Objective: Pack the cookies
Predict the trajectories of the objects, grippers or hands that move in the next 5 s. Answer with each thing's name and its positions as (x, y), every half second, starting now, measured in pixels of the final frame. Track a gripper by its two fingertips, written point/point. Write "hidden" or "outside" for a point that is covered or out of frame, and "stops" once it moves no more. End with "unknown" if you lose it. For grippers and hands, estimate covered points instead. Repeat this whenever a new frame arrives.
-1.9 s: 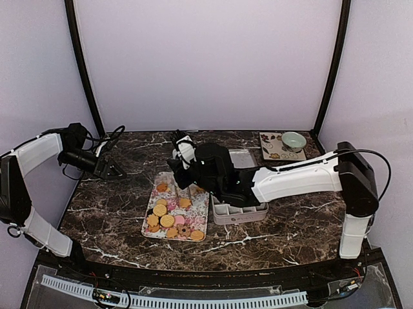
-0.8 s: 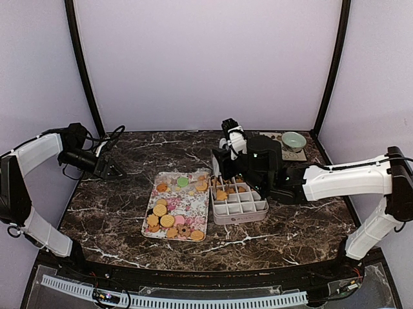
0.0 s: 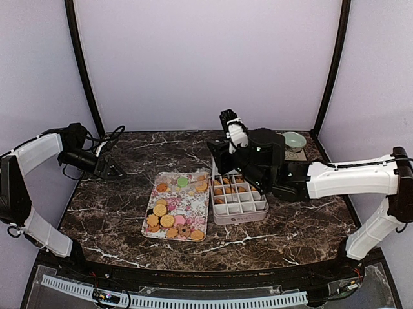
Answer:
white-handled metal tongs: (223, 165) (211, 162) (209, 163) (212, 162) stops
robot's left gripper: (118, 175)/(126, 176) (118, 175)/(126, 176) (118, 175)/(126, 176) (130, 175)/(136, 177) (133, 178)/(140, 181) (133, 179)/(140, 183) (133, 179)/(140, 183) (132, 175)/(139, 180) (132, 176)/(139, 180) (131, 177)/(138, 182) (131, 178)/(138, 184)
robot's right gripper: (207, 143)/(217, 139) (169, 150)/(176, 145) (205, 128)/(212, 126) (213, 153)/(219, 152) (224, 154)/(229, 157) (226, 158)/(231, 161) (225, 157)/(228, 160) (225, 159)/(226, 159) (224, 151)/(228, 156) (221, 148)/(226, 154) (223, 154)/(228, 160)

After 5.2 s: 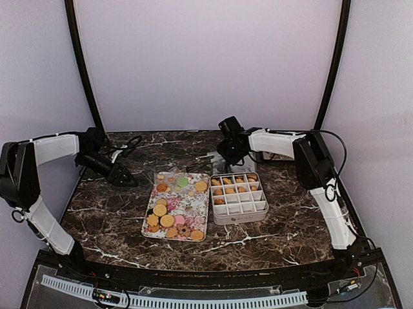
white-handled metal tongs: (212, 160) (212, 159) (212, 155) (200, 132) (159, 136) (145, 137) (144, 135) (143, 134) (144, 135) (147, 137) (150, 140)
robot's left gripper: (131, 179)/(138, 185) (131, 180)/(138, 185) (131, 180)/(138, 185) (132, 164)/(138, 167) (137, 151)/(133, 150) (137, 158)/(131, 158) (135, 166)/(133, 166) (134, 169)/(131, 170) (131, 165)/(131, 165) (136, 171)/(135, 171) (138, 174)/(137, 175)
robot's right gripper: (222, 153)/(228, 159) (222, 154)/(225, 159) (226, 152)/(226, 153) (215, 123)/(215, 124) (162, 120)/(163, 121) (144, 121)/(145, 121) (145, 124)/(145, 124) (144, 115)/(145, 115) (147, 120)/(163, 120) (158, 123)/(162, 121) (156, 130)/(159, 128)

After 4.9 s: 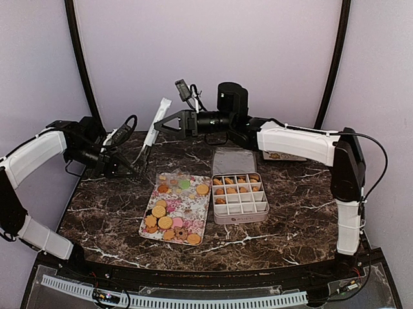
white-handled metal tongs: (150, 140) (150, 141) (151, 143) (161, 145) (172, 148) (174, 157) (162, 174) (156, 181) (155, 181) (155, 186) (157, 185)
robot's left gripper: (137, 174)/(137, 174) (138, 175)/(138, 176) (138, 176)/(138, 176) (139, 171)/(138, 175) (132, 166)/(137, 174) (120, 164)/(128, 168) (120, 167)/(129, 170) stops
robot's right gripper: (155, 128)/(159, 126) (154, 132)/(157, 131) (151, 135)/(154, 134) (155, 143)/(157, 142) (173, 140)/(179, 138) (179, 154)/(187, 150) (154, 172)/(163, 165) (150, 180)/(160, 172) (149, 180)/(158, 173) (149, 186)/(158, 178) (152, 184)/(160, 177)

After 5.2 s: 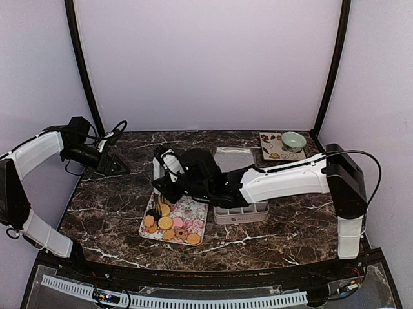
white-handled metal tongs: (158, 184) (191, 160) (237, 162) (237, 164) (237, 167) (238, 168) (239, 169) (236, 172) (234, 177) (231, 183) (229, 182)
round yellow biscuit: (164, 210) (191, 186) (233, 189) (235, 192) (235, 196) (236, 197) (237, 197) (234, 199) (231, 201) stops
robot's left gripper: (120, 169)/(129, 172) (121, 169)/(129, 172) (123, 170)/(131, 173) (125, 167)/(134, 169) (126, 166)/(135, 167) (125, 166)/(134, 167) (124, 164)/(133, 166) (124, 164)/(133, 166) (124, 164)/(133, 166) (124, 165)/(132, 166) (128, 164)/(134, 164)
robot's right gripper: (154, 183)/(162, 176) (187, 154)/(196, 149) (232, 157)/(242, 154) (233, 158)/(242, 155) (231, 164)/(243, 160) (233, 159)/(245, 155) (237, 158)/(245, 156) (233, 163)/(242, 160) (235, 162)/(245, 159) (235, 158)/(244, 155) (231, 164)/(239, 161)

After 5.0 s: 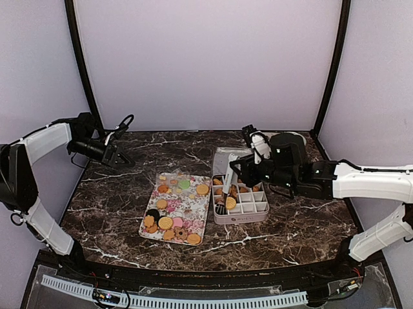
white-handled metal tongs: (228, 182) (227, 183) (224, 182) (221, 182) (220, 181) (221, 180) (229, 163) (222, 150) (222, 144) (220, 147) (213, 147)
robot's left gripper: (129, 164)/(135, 165) (154, 167)/(158, 169) (206, 164)/(210, 168) (214, 163)/(219, 167) (215, 159)/(218, 163) (213, 159)/(217, 164) (205, 164)/(209, 171) (200, 170)/(193, 177) (199, 175)/(195, 180) (197, 167)/(193, 174) (196, 168)/(195, 170)
robot's right gripper: (231, 164)/(239, 160) (232, 162)/(240, 158) (239, 164)/(247, 160) (230, 180)/(238, 174) (222, 178)/(228, 173) (224, 173)/(225, 173) (233, 152)/(233, 151) (228, 140)/(228, 139) (225, 136)/(226, 135) (228, 136)/(228, 135) (219, 137)/(219, 137)

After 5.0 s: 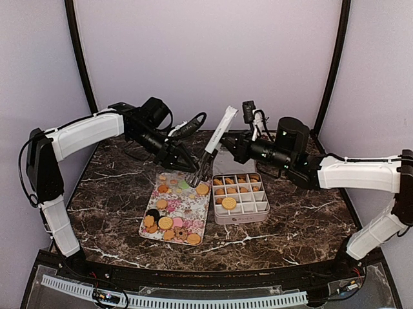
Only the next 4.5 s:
white-handled metal tongs: (212, 147) (209, 142) (208, 148) (208, 150) (206, 152) (210, 153) (226, 154) (241, 176) (235, 179) (229, 181)
robot's left gripper: (196, 169)/(195, 171) (195, 170)/(195, 171) (192, 175)/(192, 175) (190, 177)/(190, 177) (189, 178)/(189, 178) (190, 176)/(187, 180) (170, 155)/(170, 162) (148, 157)/(152, 163) stops
robot's right gripper: (218, 136)/(218, 136) (214, 137)/(229, 133) (217, 125)/(223, 119) (213, 141)/(215, 138) (207, 142)/(207, 142) (210, 142)/(211, 141) (227, 144)/(230, 141) (237, 171)/(243, 166) (227, 176)/(234, 169) (221, 180)/(229, 171)

